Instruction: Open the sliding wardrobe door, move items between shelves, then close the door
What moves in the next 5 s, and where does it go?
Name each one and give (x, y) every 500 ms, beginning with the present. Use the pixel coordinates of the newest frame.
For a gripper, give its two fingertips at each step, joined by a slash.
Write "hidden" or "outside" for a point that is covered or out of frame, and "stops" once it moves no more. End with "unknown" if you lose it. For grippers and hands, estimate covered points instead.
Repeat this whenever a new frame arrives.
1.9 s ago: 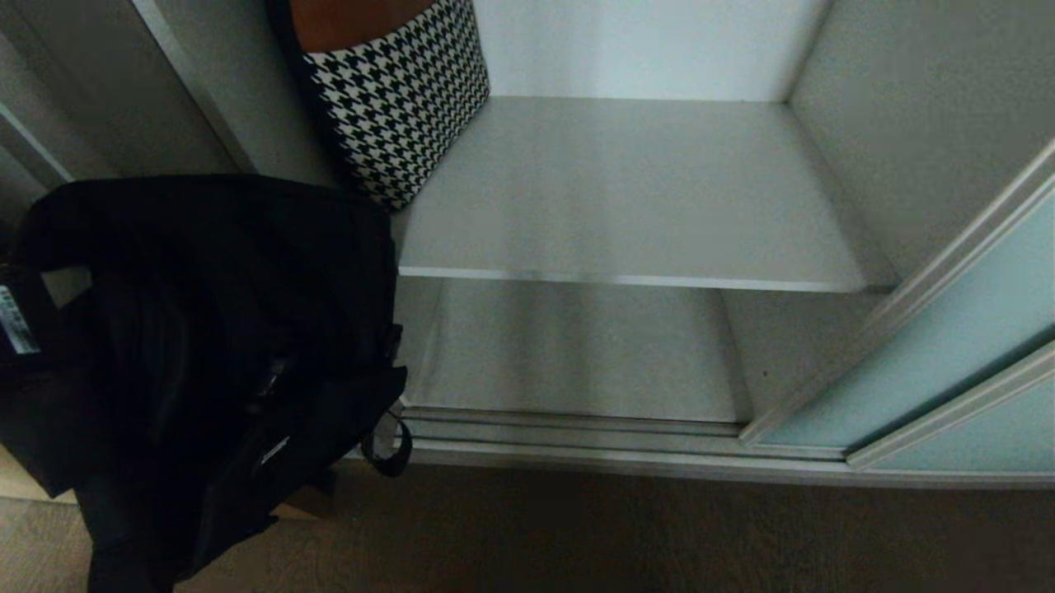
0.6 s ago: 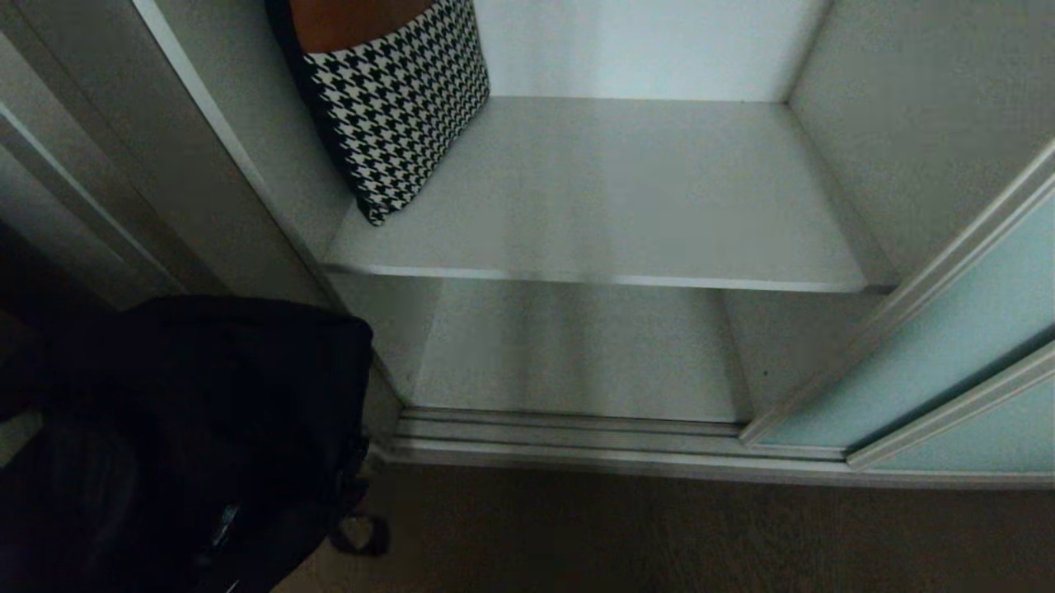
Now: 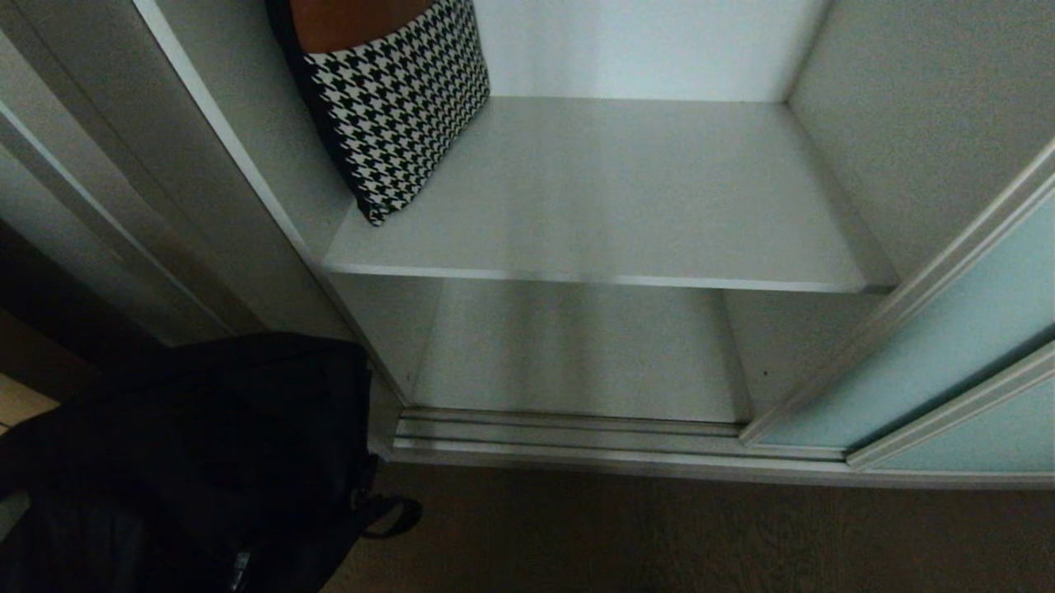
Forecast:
black fabric bag: (185, 494) (191, 514) (214, 517) (208, 496) (206, 505) (233, 510) (234, 508) (228, 504) (229, 510) stops
robot's left gripper: outside/(8, 484) (35, 495)/(44, 494) (74, 509)/(83, 509) (59, 477)/(68, 477) (70, 488)/(79, 488) (96, 503)/(105, 504) (94, 499)/(102, 500) (84, 495)/(92, 496) (86, 497)/(94, 498) (93, 509)/(101, 510) (89, 510)/(97, 511)

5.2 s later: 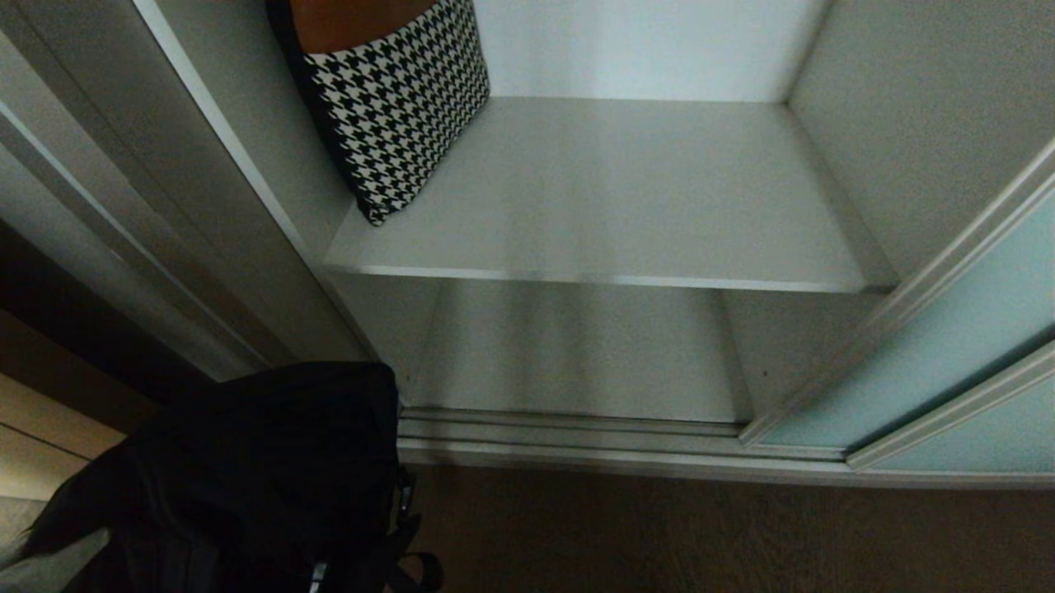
black fabric bag: (231, 514) (228, 512) (231, 509) (234, 503) (236, 500) (236, 505) (239, 504) (245, 506) (252, 502) (264, 500) (276, 501)
robot's left gripper: (89, 509)/(97, 511) (88, 503)/(95, 504) (90, 501)/(98, 502) (85, 491)/(92, 493) (94, 491)/(101, 492) (94, 490)/(101, 492) (98, 498)/(105, 500) (117, 507)/(124, 509) (118, 509)/(125, 511) (134, 524)/(140, 527) (156, 538)/(162, 541)

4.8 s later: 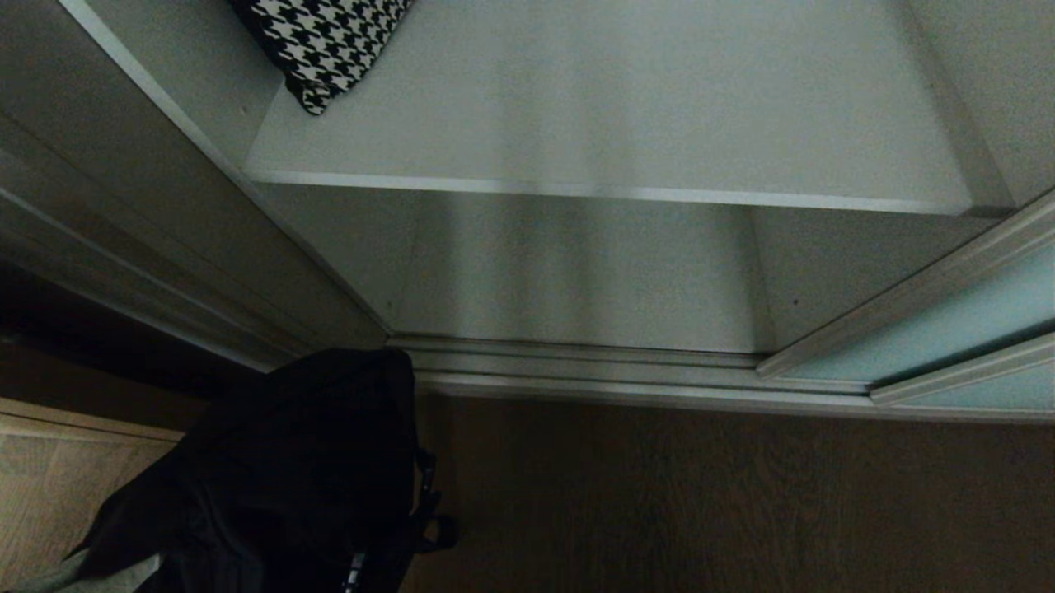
black fabric bag: (270, 501) (286, 501) (305, 515) (364, 458) (429, 422) (454, 394) (466, 365) (479, 335) (486, 297) (487, 276) (473, 235)
robot's left gripper: (147, 530)/(153, 533) (163, 543)/(169, 547) (185, 576)/(190, 580) (289, 449)/(294, 451) (391, 385)/(396, 386) (415, 336)/(420, 335) (420, 270)/(424, 269) (436, 238)/(440, 237) (435, 188)/(439, 186) (450, 169)/(454, 167) (403, 120)/(407, 118)

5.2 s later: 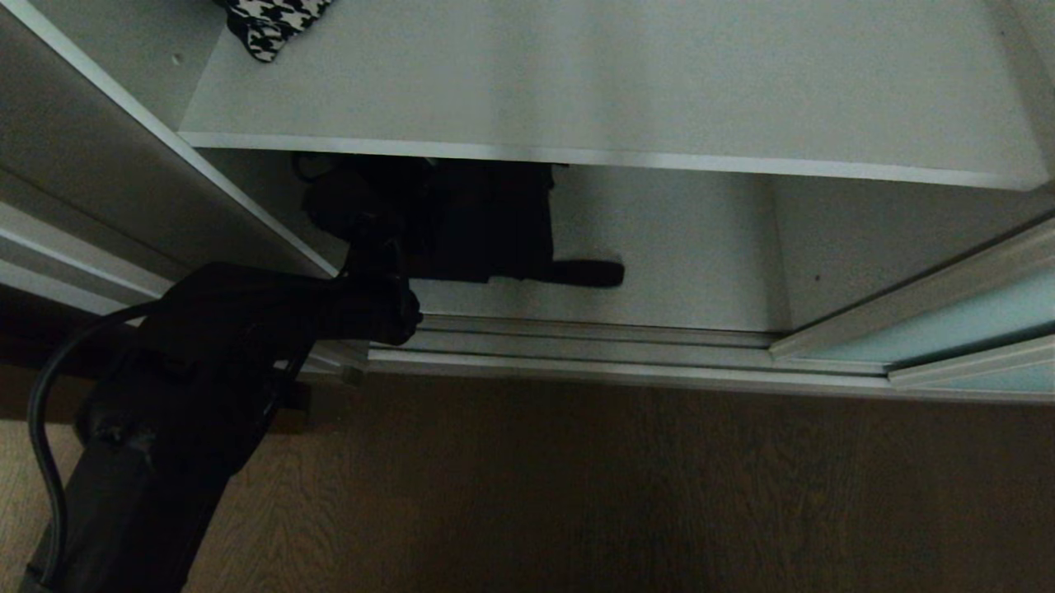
black fabric bag: (462, 211) (466, 202) (465, 207) (463, 214) (461, 219) (459, 221) (457, 229) (459, 277) (466, 295) (463, 287) (469, 267)
robot's left gripper: (377, 104)/(381, 102) (392, 145)/(395, 144) (428, 209)/(431, 209) (430, 229)/(443, 226) (399, 206)/(446, 196) (379, 195)/(443, 182) (378, 222)/(450, 213) (388, 290)/(457, 282) (413, 324)/(449, 320) (419, 302)/(424, 301) (430, 269)/(434, 268)

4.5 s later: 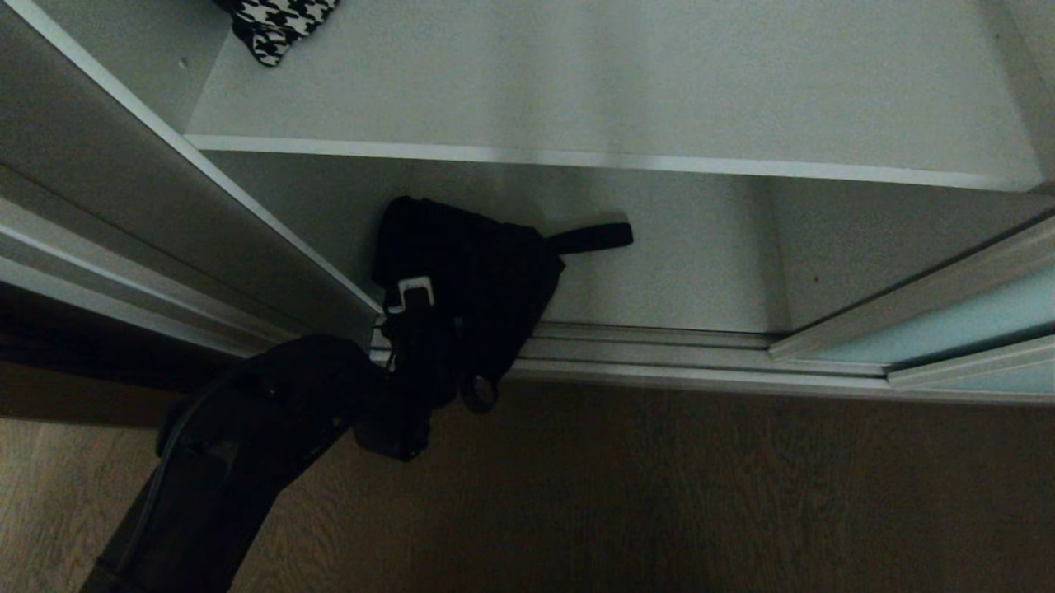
black fabric bag: (463, 287) (469, 266) (468, 237) (464, 236) (464, 238) (465, 243) stops
robot's left gripper: (420, 298)/(424, 297) (430, 268)/(434, 267) (413, 227)/(417, 226) (408, 215)/(413, 214) (413, 241)/(417, 241) (429, 262)/(434, 262) (431, 262)/(435, 262) (431, 263)/(436, 262) (417, 253)/(421, 252) (421, 266)/(426, 265) (424, 264)/(428, 263)

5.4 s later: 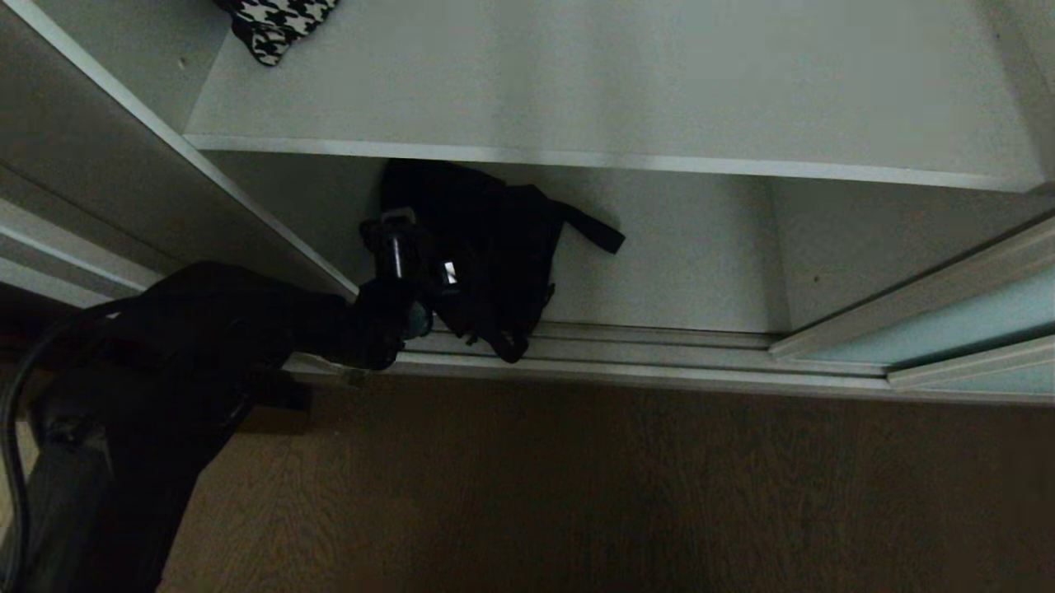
black fabric bag: (467, 249) (465, 247) (463, 246) (463, 245) (463, 245) (463, 245) (463, 244) (465, 230) (468, 211) stops
robot's left gripper: (425, 263)/(429, 262) (401, 241)/(437, 233) (393, 280)/(447, 274) (396, 325)/(445, 325) (449, 390)/(450, 390) (471, 400)/(471, 400) (462, 315)/(463, 314) (460, 301)/(461, 300) (453, 257)/(454, 257) (437, 236)/(438, 236) (424, 273)/(425, 273)

